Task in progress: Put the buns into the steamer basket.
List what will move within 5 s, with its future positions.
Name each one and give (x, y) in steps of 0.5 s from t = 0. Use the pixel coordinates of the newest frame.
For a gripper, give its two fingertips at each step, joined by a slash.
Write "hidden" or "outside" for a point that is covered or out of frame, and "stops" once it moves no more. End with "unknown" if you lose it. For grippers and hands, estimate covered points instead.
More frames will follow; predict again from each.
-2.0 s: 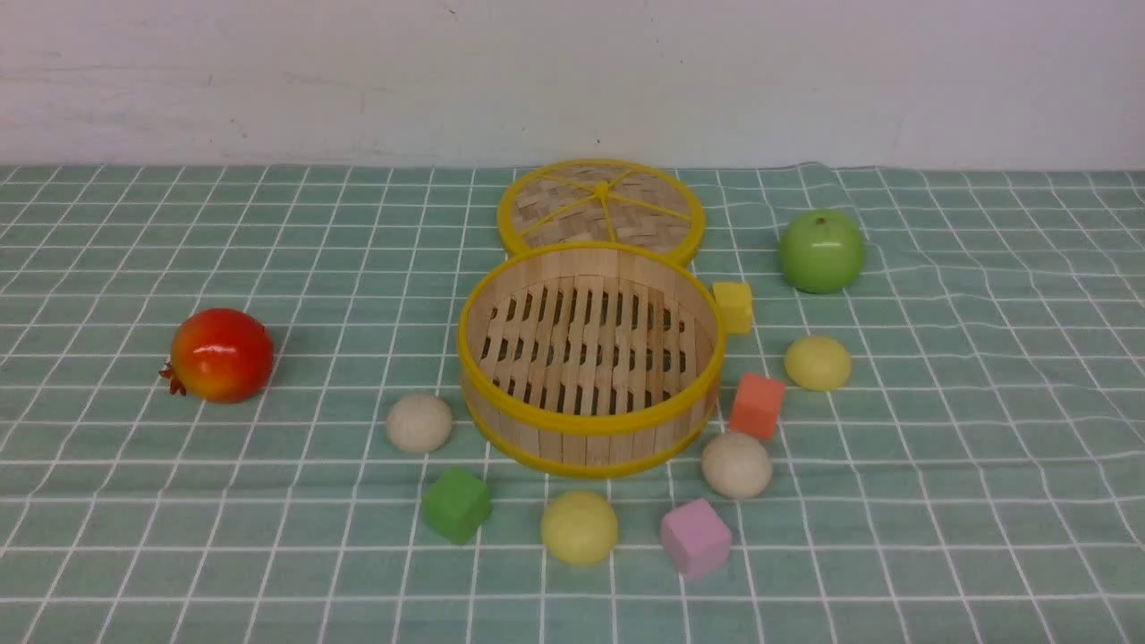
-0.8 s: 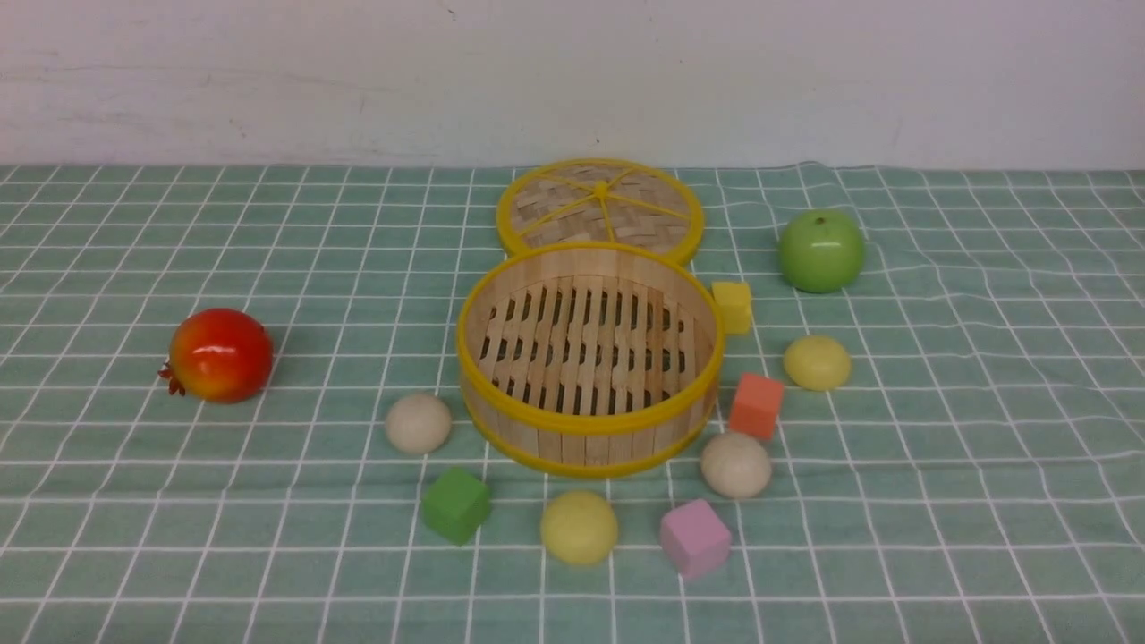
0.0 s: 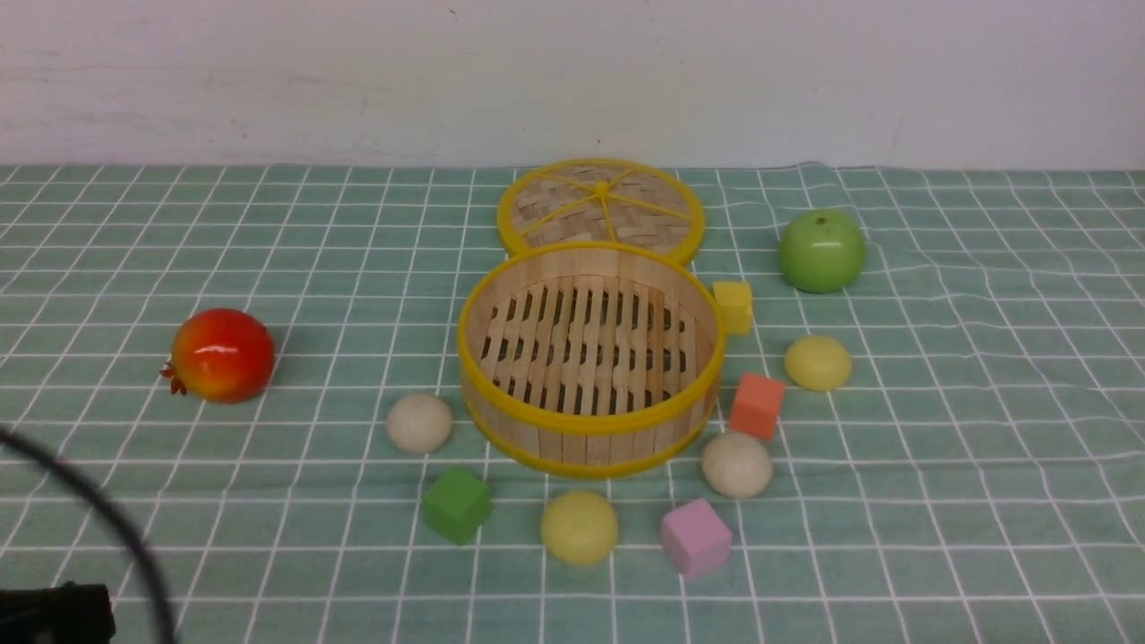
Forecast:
white bun: (419, 422) (419, 422) (419, 422) (419, 421) (413, 417) (435, 395) (512, 355) hidden hidden hidden hidden
yellow bun: (578, 528) (578, 528) (578, 528) (578, 528) (578, 528) (578, 528) (578, 528) (578, 528) (578, 528) (577, 529) (582, 500)
robot's left gripper: (83, 606)/(87, 605) (317, 510)/(317, 510) (410, 399)/(414, 400) (401, 399)/(432, 405) (409, 403)/(428, 407) (467, 306)/(468, 306) (526, 336)/(543, 340) (492, 262)/(537, 269) (581, 487)/(611, 499) (572, 497)/(603, 513) (582, 502)/(582, 502)

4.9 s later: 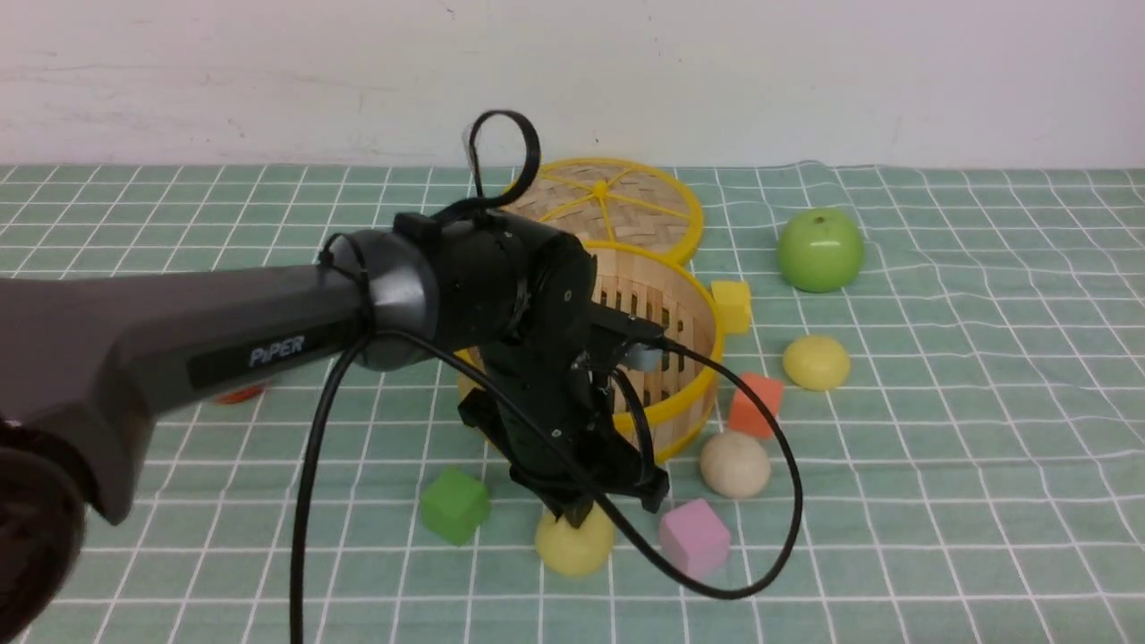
yellow bun: (574, 537) (612, 352) (602, 365) (591, 379) (585, 386) stops
robot's left gripper: (580, 513)/(582, 514) (618, 329)/(619, 329) (578, 364)/(607, 374) (549, 227)/(566, 232) (362, 363)/(362, 363) (230, 553)/(230, 553) stops
robot's right gripper: outside outside outside outside outside outside outside (1025, 536)/(1032, 535) (764, 458)/(771, 456) (727, 429)/(758, 419) (717, 449)/(747, 440)

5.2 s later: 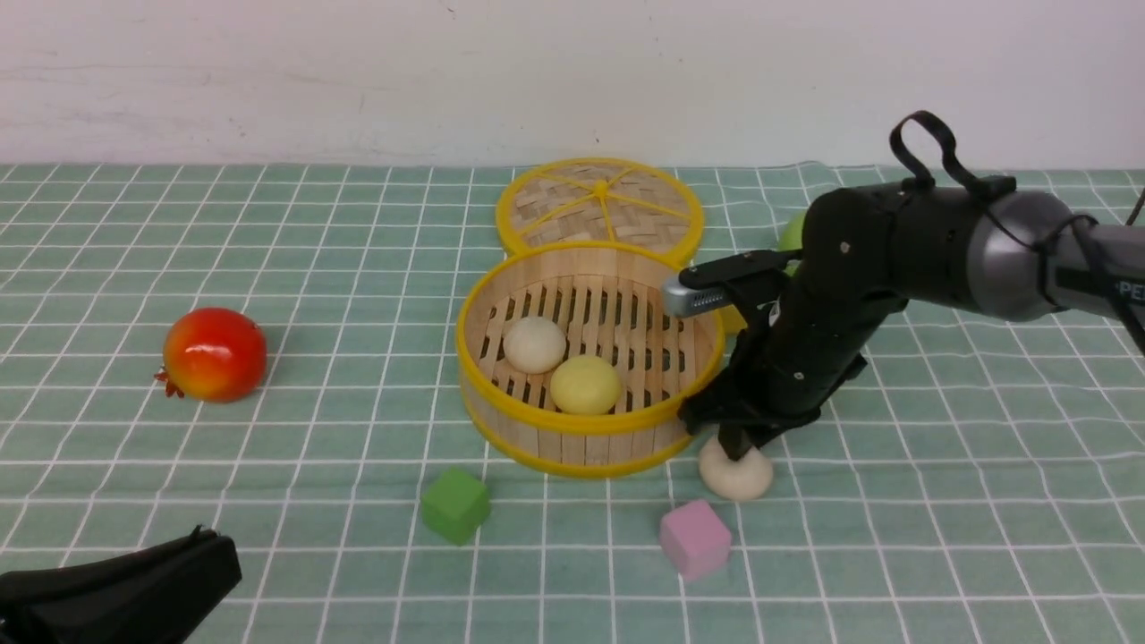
white bun: (735, 465) (709, 381) (667, 332) (662, 345) (658, 358) stops
yellow bun: hidden (818, 363) (818, 363) (818, 363) (818, 363) (787, 331) (744, 287) (702, 242) (626, 286) (611, 301) (607, 301)
robot's right gripper: (724, 450)/(742, 443) (714, 323)/(717, 322) (651, 338)/(667, 334) (650, 287)/(706, 271) (827, 332)/(865, 324) (805, 327)/(839, 324) (804, 345)/(830, 342) (769, 230)/(771, 230) (610, 268)/(625, 265) (615, 222)/(676, 209) (893, 311)/(893, 310)

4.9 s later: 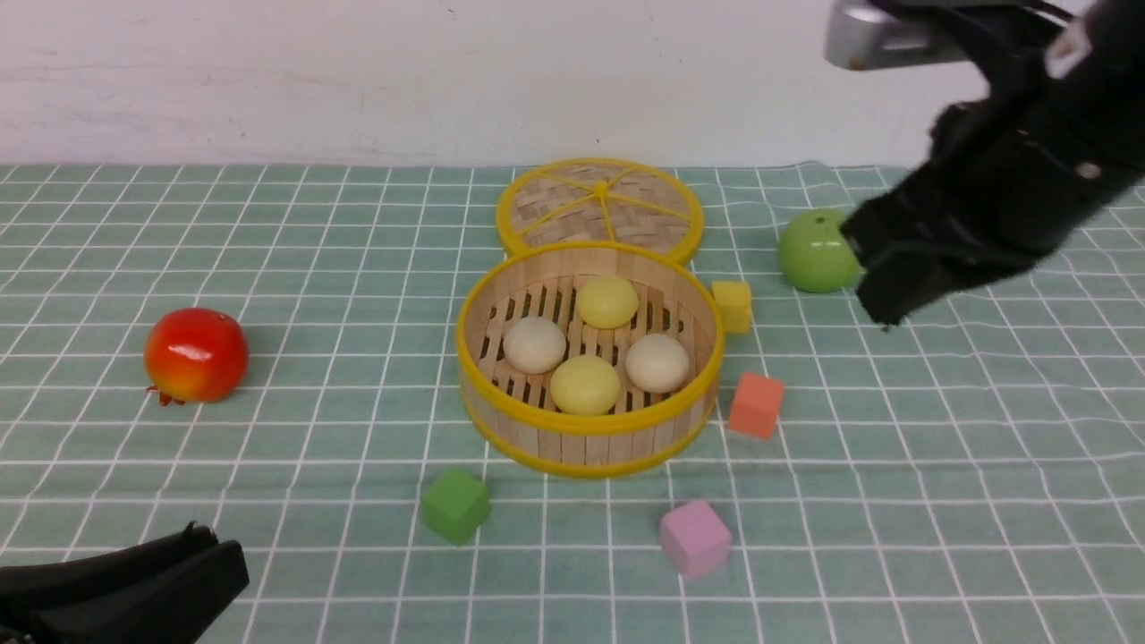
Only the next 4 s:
robot's left gripper: (213, 551)/(236, 564) (213, 551)/(237, 564) (212, 550)/(237, 565) (211, 550)/(238, 565) (210, 549)/(240, 566) (210, 549)/(241, 567) (36, 630)/(36, 630) outside outside
robot's right gripper: (871, 299)/(874, 298) (988, 314)/(988, 314) outside outside stops

